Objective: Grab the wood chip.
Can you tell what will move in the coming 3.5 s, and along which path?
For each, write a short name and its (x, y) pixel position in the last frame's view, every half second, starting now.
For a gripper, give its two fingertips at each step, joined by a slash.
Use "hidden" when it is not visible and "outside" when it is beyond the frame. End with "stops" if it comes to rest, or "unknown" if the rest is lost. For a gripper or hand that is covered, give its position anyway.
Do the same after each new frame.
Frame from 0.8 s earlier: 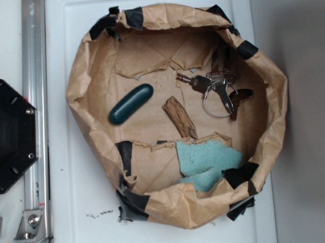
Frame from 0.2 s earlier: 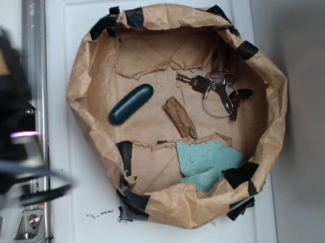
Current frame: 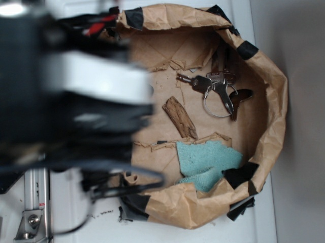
black robot gripper: (76, 121)/(81, 76) (113, 114)/(121, 71) (145, 110)/(155, 71) (164, 116)/(174, 79) (179, 124)/(189, 90) (182, 123)/(191, 95) (177, 117)/(183, 97) (173, 112)/(177, 99)

